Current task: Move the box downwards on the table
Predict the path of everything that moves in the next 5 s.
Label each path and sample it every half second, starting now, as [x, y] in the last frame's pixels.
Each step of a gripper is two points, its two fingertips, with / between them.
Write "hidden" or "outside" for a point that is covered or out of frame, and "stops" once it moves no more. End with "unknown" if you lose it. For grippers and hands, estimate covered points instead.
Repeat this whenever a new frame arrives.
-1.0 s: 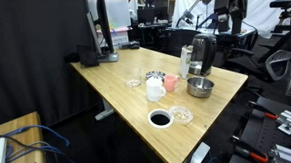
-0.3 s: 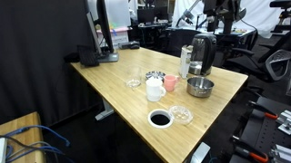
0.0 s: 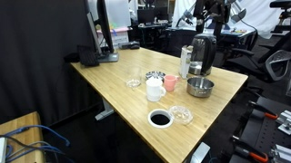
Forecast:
white cardboard box: [185, 62] [185, 62] [185, 62] [185, 62] [185, 62] [185, 62] [185, 62] [184, 62] [183, 63] [181, 61] [180, 54]
gripper: [216, 35]/[200, 33] [216, 35]/[201, 32] [203, 39]/[187, 37] [201, 44]/[185, 44] [200, 47]/[183, 48] [196, 50]/[180, 50] [194, 55]/[178, 54] [191, 55]/[178, 54] [187, 56]/[182, 55] [183, 54]/[181, 54] [181, 47]/[180, 47]

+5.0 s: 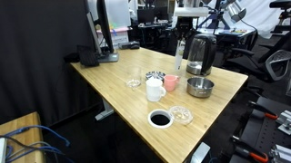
white cardboard box: [180, 54] [181, 40] [180, 28] [175, 41] [154, 57] [135, 73] [135, 78] [136, 82] [139, 86] stops
gripper: [181, 47]/[180, 47] [184, 30]/[183, 30] [183, 13]/[182, 13] [179, 25]/[177, 25] [160, 36]/[158, 36] [135, 58]/[133, 58] [134, 65]/[133, 65] [134, 74]/[133, 74] [137, 78]/[136, 78] [142, 80]/[131, 82] [149, 75]/[126, 78]

